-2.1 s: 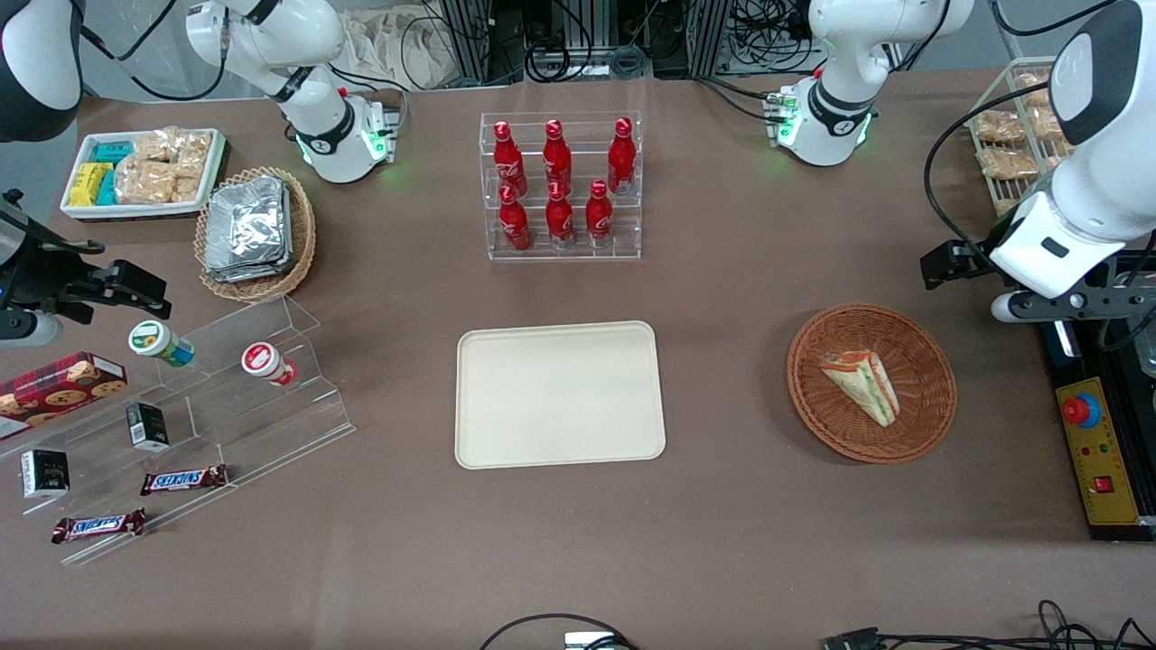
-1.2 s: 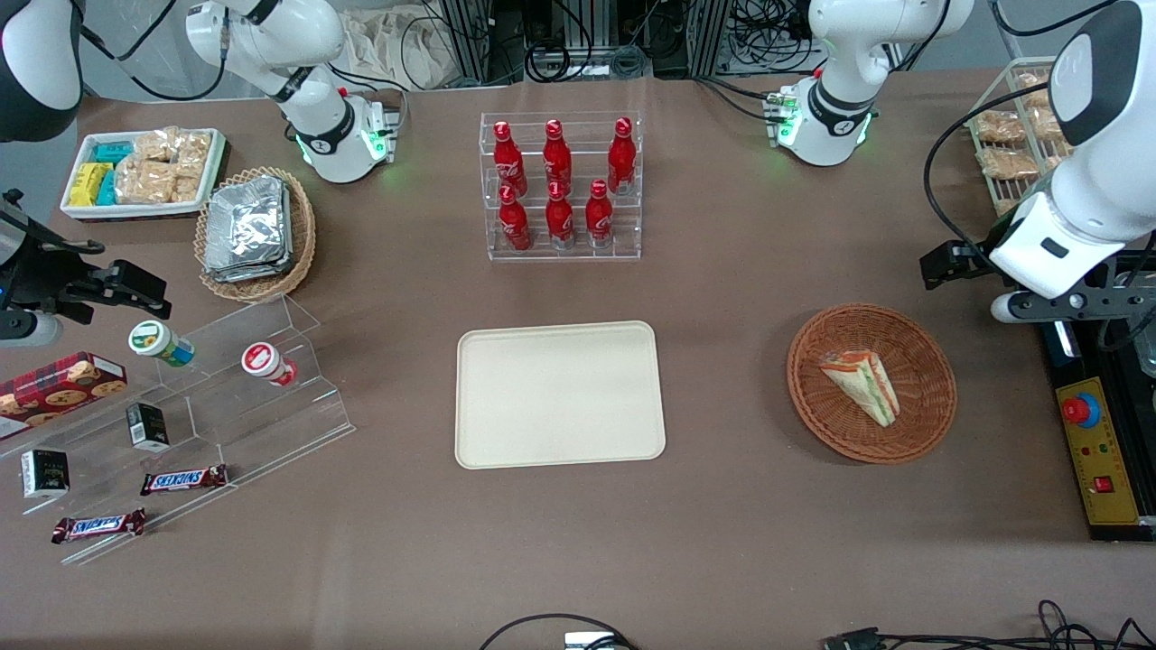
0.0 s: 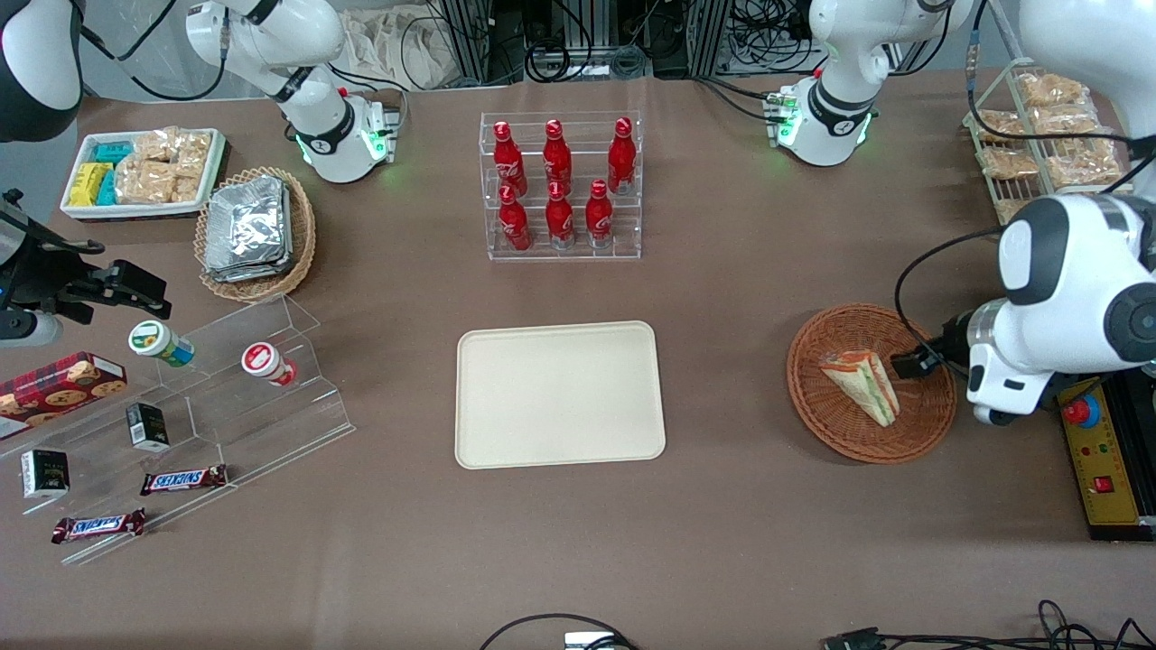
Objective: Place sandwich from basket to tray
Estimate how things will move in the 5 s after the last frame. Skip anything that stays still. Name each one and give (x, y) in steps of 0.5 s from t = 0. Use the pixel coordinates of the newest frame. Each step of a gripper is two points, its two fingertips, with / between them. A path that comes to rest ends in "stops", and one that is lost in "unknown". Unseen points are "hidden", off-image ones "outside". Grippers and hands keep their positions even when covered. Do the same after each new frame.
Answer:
triangular sandwich: (863, 385) (863, 385) (867, 382) (879, 376) (890, 370) hidden hidden hidden hidden hidden (634, 394)
gripper: (897, 360)/(945, 331) (867, 389)/(906, 358) (845, 392)/(880, 363) (851, 383)/(867, 373) (883, 361)/(895, 359) (827, 350)/(840, 352) (711, 358)/(723, 360) (648, 374)/(659, 374) (631, 378)/(641, 378) (628, 382)/(645, 382) (643, 380)/(698, 376)

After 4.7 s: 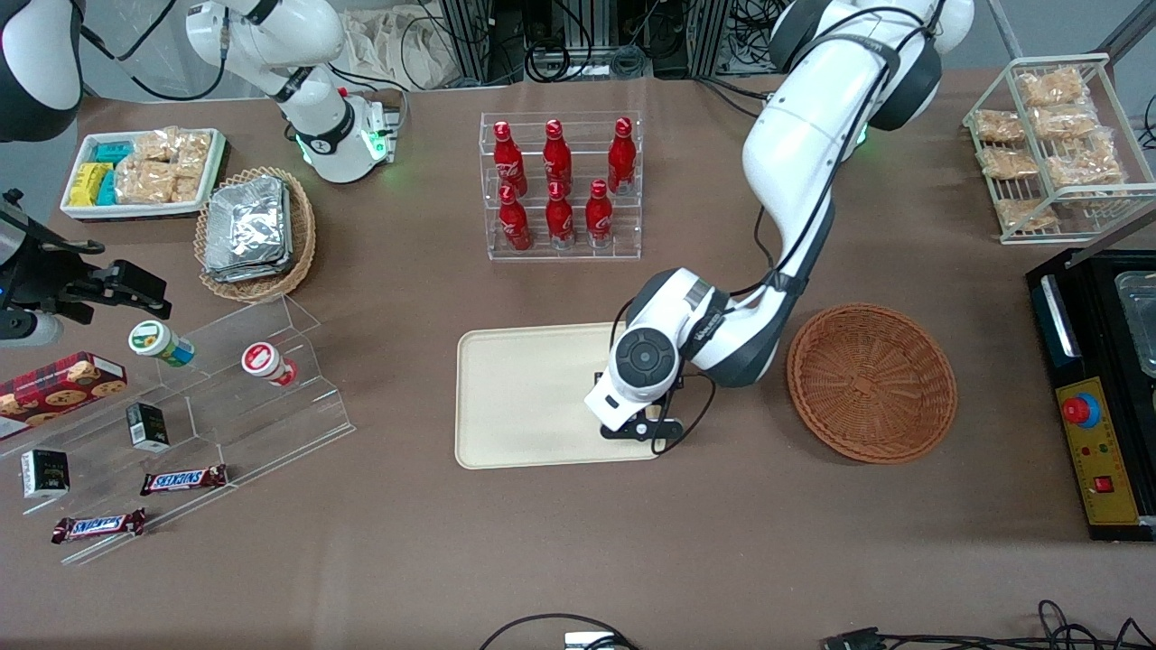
gripper: (621, 387)/(656, 386) (699, 363)/(761, 357) (852, 302)/(926, 300) (928, 282)/(1003, 277) (922, 276)/(995, 272) (918, 266)/(991, 262) (913, 269)/(985, 269) (915, 281)/(988, 284) stops

